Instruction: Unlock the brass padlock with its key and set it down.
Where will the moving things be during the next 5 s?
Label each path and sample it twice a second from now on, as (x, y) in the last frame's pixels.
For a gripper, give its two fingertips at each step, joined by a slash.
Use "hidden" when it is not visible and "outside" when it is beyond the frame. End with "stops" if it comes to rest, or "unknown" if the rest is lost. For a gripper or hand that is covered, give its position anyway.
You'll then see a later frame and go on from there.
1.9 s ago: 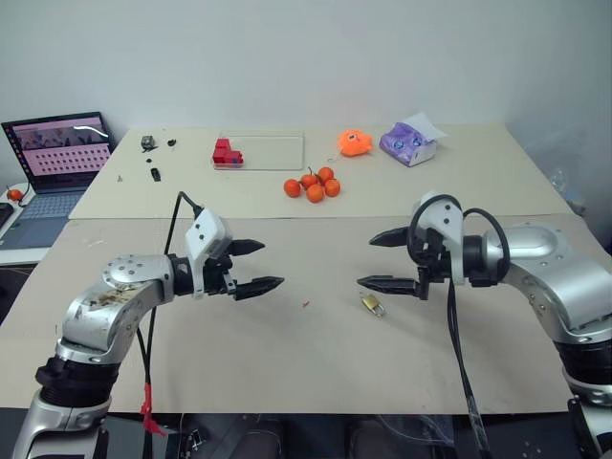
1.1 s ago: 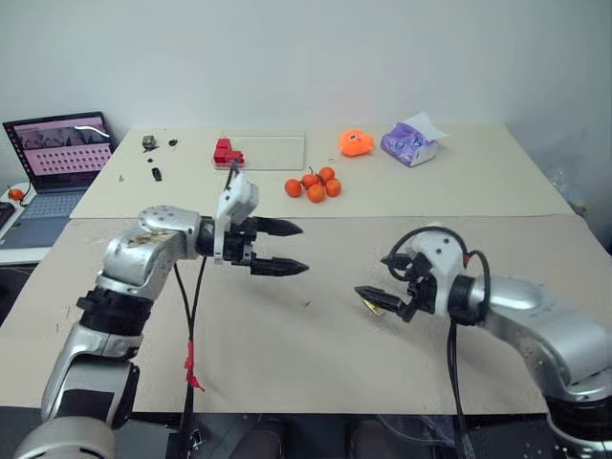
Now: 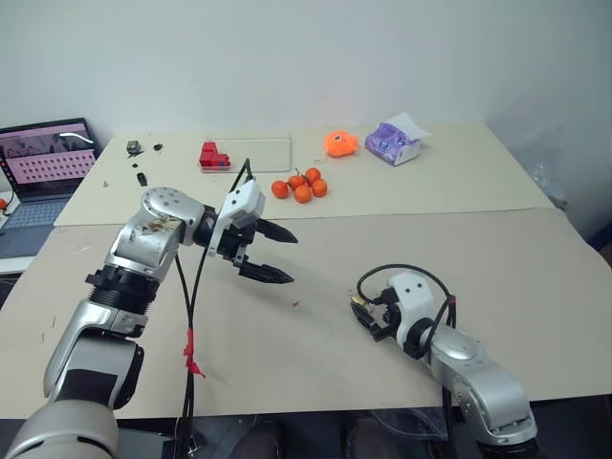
brass padlock: (363, 303) (361, 302) (361, 301) (358, 278) (351, 266) (341, 260) (338, 262) (340, 259) (340, 258) (337, 251) (337, 251)
small silver key: (352, 294) (351, 294) (350, 295) (345, 273) (334, 264) (323, 261) (319, 262) (320, 260) (320, 258) (317, 251) (317, 250)
left gripper: (298, 242)/(295, 280) (298, 240)/(295, 279) (295, 240)/(292, 279) (293, 243)/(292, 276) (296, 252)/(298, 276) (303, 270)/(305, 282) (313, 263)/(315, 273) (308, 247)/(311, 258) (308, 245)/(311, 256) (313, 246)/(316, 256) (319, 243)/(322, 254)
right gripper: (371, 298)/(350, 302) (368, 298)/(343, 305) (364, 298)/(354, 305) (360, 270)/(352, 282) (346, 255)/(342, 272) (333, 251)/(333, 269) (329, 251)/(330, 271) (332, 248)/(331, 269) (332, 248)/(331, 268) (328, 240)/(327, 260) (327, 240)/(326, 260)

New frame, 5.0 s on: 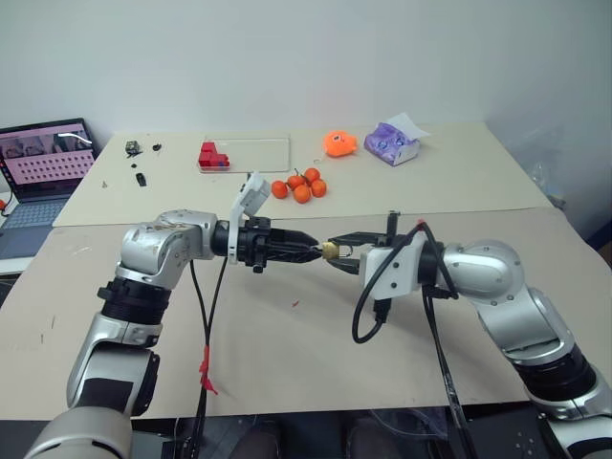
brass padlock: (337, 251) (342, 249) (348, 248) (352, 247) (341, 240) (342, 241) (342, 241) (342, 242) (340, 242) (336, 243) (336, 245)
small silver key: (317, 250) (323, 248) (330, 247) (335, 246) (319, 240) (320, 241) hidden hidden hidden hidden hidden
left gripper: (319, 243)/(322, 254) (326, 243)/(328, 252) (332, 244)/(333, 249) (338, 245)/(338, 248) (329, 251)/(332, 255) (327, 243)/(330, 248) (342, 239)/(344, 242) (343, 241)/(345, 244) (342, 242)/(344, 245) stops
right gripper: (327, 240)/(326, 260) (333, 239)/(332, 258) (339, 237)/(338, 257) (343, 236)/(342, 255) (331, 229)/(331, 251) (332, 229)/(330, 251) (331, 230)/(329, 251) (332, 230)/(330, 251) (331, 227)/(327, 256) (346, 223)/(335, 269) (345, 227)/(340, 240)

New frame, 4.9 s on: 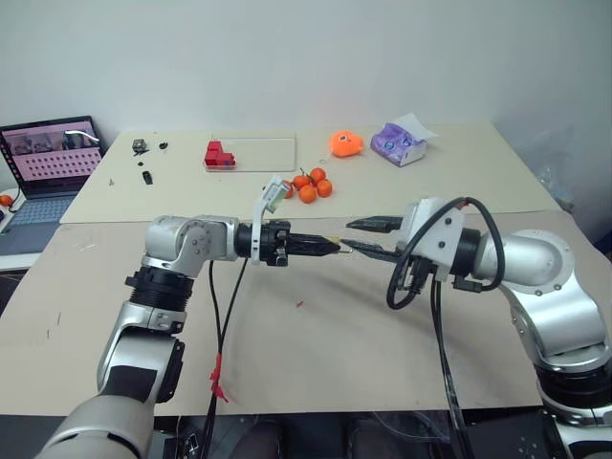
brass padlock: (336, 245) (336, 245) (333, 247) (332, 249) (335, 250) (335, 251) (334, 252) (335, 256) (328, 260) (314, 261) (304, 273)
left gripper: (338, 245)/(341, 248) (338, 245)/(341, 248) (334, 247)/(337, 251) (333, 249)/(336, 252) (336, 250)/(339, 253) (336, 251)/(339, 255) (337, 251)/(339, 255) (339, 256)/(342, 259) (332, 259)/(334, 263) (317, 260)/(320, 263) (307, 270)/(310, 274)
right gripper: (345, 225)/(339, 240) (345, 234)/(340, 240) (346, 239)/(344, 243) (345, 236)/(343, 241) (341, 234)/(339, 238) (343, 244)/(341, 248) (343, 248)/(340, 252) (345, 256)/(343, 260) (350, 255)/(346, 273) (352, 245)/(347, 285) (354, 240)/(348, 293)

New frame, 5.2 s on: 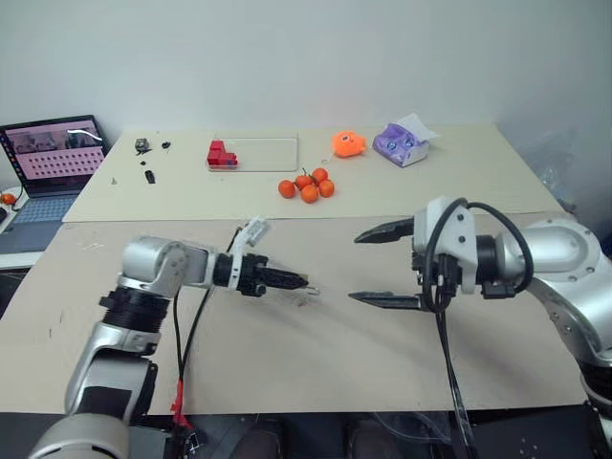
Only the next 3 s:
brass padlock: (303, 283) (326, 301) (320, 298) (315, 296) (323, 304) stops
left gripper: (306, 280)/(309, 284) (330, 297)/(332, 299) (324, 293)/(327, 296) (319, 291)/(323, 292) (322, 296)/(331, 296) (275, 273)/(286, 295) (243, 259)/(256, 295)
right gripper: (354, 241)/(347, 295) (353, 234)/(344, 287) (350, 233)/(341, 286) (344, 235)/(335, 288) (349, 234)/(340, 287) (369, 243)/(361, 290) (392, 243)/(383, 284)

